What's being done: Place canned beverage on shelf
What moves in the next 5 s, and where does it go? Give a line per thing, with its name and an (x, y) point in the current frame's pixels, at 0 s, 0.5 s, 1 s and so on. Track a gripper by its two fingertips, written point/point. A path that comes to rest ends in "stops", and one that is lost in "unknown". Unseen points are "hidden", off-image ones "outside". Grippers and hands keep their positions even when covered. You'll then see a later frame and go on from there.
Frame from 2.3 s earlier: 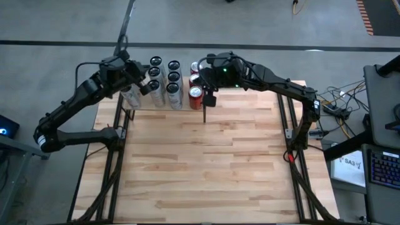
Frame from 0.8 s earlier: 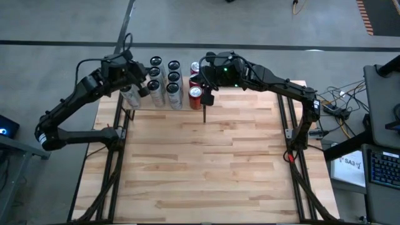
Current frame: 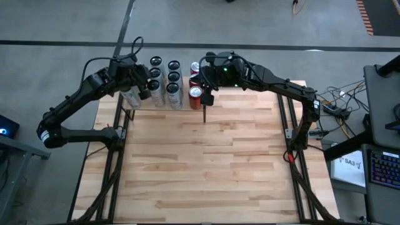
robot's left gripper: (152, 74)/(152, 74) (151, 72)/(151, 72) (156, 95)/(156, 95) (154, 133)/(154, 133) (146, 155)/(146, 155) (156, 152)/(156, 152) (158, 145)/(158, 145) (159, 141)/(159, 141) stops
robot's right gripper: (190, 81)/(190, 80) (190, 81)/(190, 80) (190, 93)/(190, 92) (202, 113)/(202, 113) (223, 118)/(223, 118) (235, 119)/(235, 118) (244, 117)/(244, 117) (248, 116)/(248, 116) (249, 115)/(249, 115) (249, 120)/(249, 120) (247, 122)/(247, 122)

